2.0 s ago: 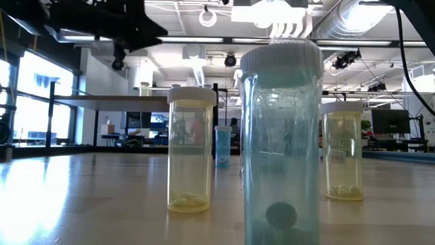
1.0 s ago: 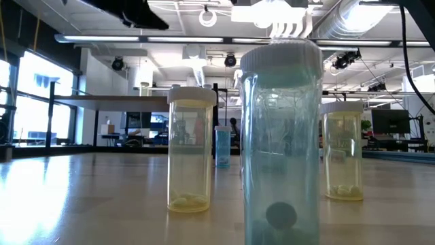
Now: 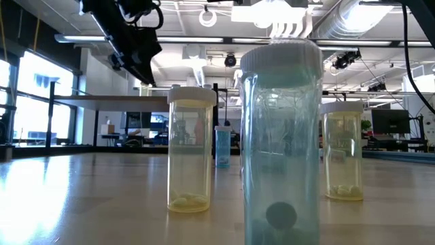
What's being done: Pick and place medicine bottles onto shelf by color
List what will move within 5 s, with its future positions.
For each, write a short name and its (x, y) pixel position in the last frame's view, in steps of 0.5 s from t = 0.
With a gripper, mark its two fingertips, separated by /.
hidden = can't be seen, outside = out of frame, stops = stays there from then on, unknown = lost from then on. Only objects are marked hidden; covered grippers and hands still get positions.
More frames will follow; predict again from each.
robot's left gripper: (148, 83)/(152, 84) (143, 87)/(144, 87) (144, 96)/(144, 96) (140, 97)/(140, 97) (145, 99)/(145, 99) (144, 102)/(144, 102) (142, 101)/(142, 101) (148, 89)/(148, 89) (149, 59)/(149, 59) (160, 48)/(160, 48) (166, 35)/(166, 35)
robot's right gripper: outside outside outside outside outside outside outside outside outside/(224, 1) (252, 9)/(253, 19) (288, 44)/(288, 53)

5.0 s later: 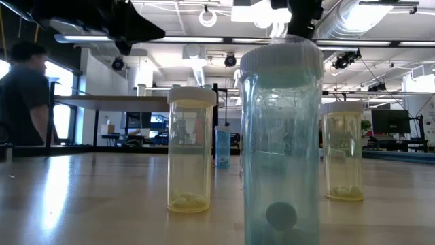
robot's left gripper: (166, 35)/(166, 35) (169, 29)/(169, 29) (175, 37)/(174, 35) (190, 36)/(189, 26) (234, 48)/(236, 40) (266, 68)/(271, 58) (275, 108)/(281, 105) (270, 118)/(277, 117) (268, 124)/(276, 124) (269, 119)/(275, 118) (270, 123)/(275, 123)
robot's right gripper: (288, 44)/(288, 53) (301, 53)/(301, 63) (295, 74)/(295, 81) (285, 62)/(287, 66) (277, 38)/(282, 43) stops

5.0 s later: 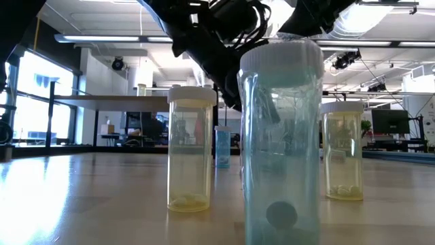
pale pink pill bottle: hidden hidden hidden hidden hidden hidden (204, 48) (143, 46) (125, 67) (121, 75) (118, 82)
robot's left gripper: (270, 123)/(275, 123) (270, 133)/(275, 134) (273, 137)/(279, 138) (277, 136)/(281, 136) (277, 132)/(281, 132) (263, 88)/(265, 85) (201, 37)/(203, 34) (140, 41)/(145, 41) (121, 62)/(128, 63) (118, 70)/(126, 71) (113, 84)/(121, 86)
robot's right gripper: (277, 36)/(282, 40) (277, 36)/(281, 40) (277, 36)/(281, 40) (277, 36)/(281, 40) (277, 35)/(282, 40) (291, 10)/(295, 18) (302, 19)/(305, 28) (304, 23)/(307, 32) (305, 24)/(308, 33) (308, 29)/(310, 36) (309, 31)/(312, 39)

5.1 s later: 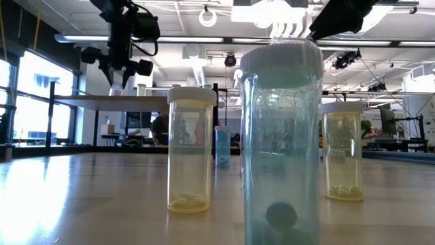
pale pink pill bottle: (117, 84) (117, 88) (118, 92) (118, 94) (118, 94) (118, 94) (118, 94) (118, 94) (116, 94) (113, 94) (111, 94)
robot's left gripper: (113, 85)/(121, 87) (113, 88)/(122, 90) (112, 88)/(124, 91) (114, 84)/(129, 86) (120, 76)/(133, 78) (126, 75)/(133, 76) (132, 78)/(132, 78) (130, 86)/(130, 86) (124, 88)/(124, 88) (120, 87)/(120, 87) (121, 85)/(121, 85)

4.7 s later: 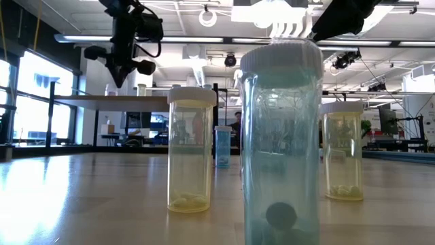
robot's left gripper: (118, 87)/(118, 87) (125, 78)/(125, 78) (139, 53)/(139, 53) (167, 20)/(167, 20) (175, 4)/(175, 4) outside outside outside outside stops
robot's right gripper: (312, 32)/(313, 40) (312, 32)/(313, 40) (312, 32)/(313, 40) (314, 30)/(315, 41) (317, 35)/(318, 45) (319, 63)/(322, 71) (306, 71)/(306, 82) (286, 65)/(282, 76) (250, 68)/(250, 76) (229, 95)/(229, 98) (221, 116)/(223, 116)

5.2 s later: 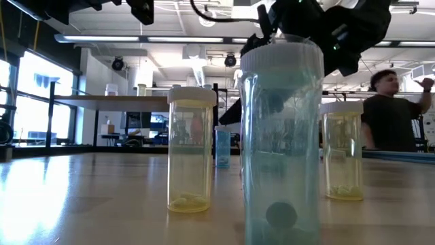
blue pill bottle with white cap: (222, 147) (222, 147) (222, 147) (222, 147) (205, 111) (188, 75) (177, 59) (176, 72) (173, 85) (172, 92) (173, 93)
robot's left gripper: outside outside outside outside (159, 13)/(160, 5) (142, 35)/(148, 32) (139, 36)/(145, 34) stops
robot's right gripper: (219, 124)/(222, 124) (218, 128)/(220, 129) (217, 136)/(220, 136) (216, 133)/(217, 134) (194, 109)/(196, 111) (173, 58)/(175, 61) (181, 33)/(184, 36) (174, 54)/(177, 57) (169, 78)/(172, 80) (168, 80)/(171, 81) (168, 82)/(172, 84)

